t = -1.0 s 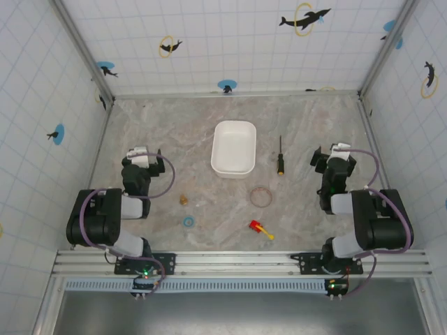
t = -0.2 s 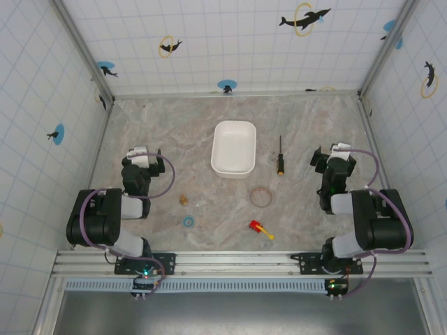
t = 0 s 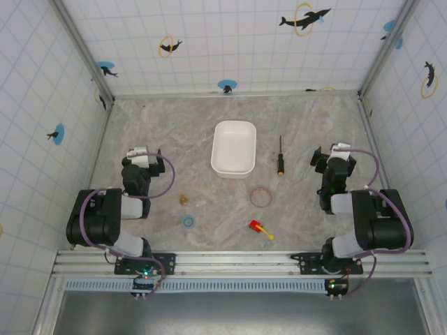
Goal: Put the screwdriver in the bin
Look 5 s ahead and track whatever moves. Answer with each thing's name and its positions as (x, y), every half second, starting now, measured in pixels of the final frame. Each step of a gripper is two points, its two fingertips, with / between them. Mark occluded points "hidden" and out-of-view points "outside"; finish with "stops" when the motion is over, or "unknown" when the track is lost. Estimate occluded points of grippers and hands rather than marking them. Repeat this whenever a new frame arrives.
black and orange screwdriver: (281, 158) (281, 158) (281, 158) (281, 158) (281, 158) (281, 158) (281, 152) (281, 124) (251, 113) (233, 135) (233, 152)
robot's left gripper: (135, 152)/(159, 150) (136, 146)/(160, 146) (149, 139)/(171, 139) (157, 147)/(177, 145) (158, 150)/(178, 148) stops
robot's right gripper: (321, 147)/(346, 154) (322, 144)/(348, 151) (305, 130)/(329, 136) (268, 152)/(291, 155) (272, 162)/(291, 163) (274, 165)/(288, 165) (277, 165)/(283, 165) (276, 149)/(282, 150) (245, 118)/(252, 119) (229, 147)/(236, 147) (232, 158)/(238, 158)

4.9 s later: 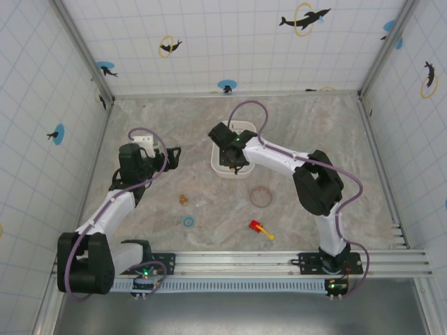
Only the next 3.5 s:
robot's left gripper: (160, 150)/(179, 149) (160, 150)/(180, 149) (162, 151)/(181, 150) (162, 152)/(182, 151) (149, 140)/(172, 141) (134, 149)/(159, 148) (133, 154)/(157, 152) (133, 154)/(157, 152)
robot's right gripper: (230, 159)/(236, 159) (234, 161)/(240, 161) (232, 163)/(238, 163) (226, 159)/(240, 160) (251, 128)/(270, 123) (321, 149)/(341, 151) (324, 152)/(343, 157) (320, 146)/(342, 151)

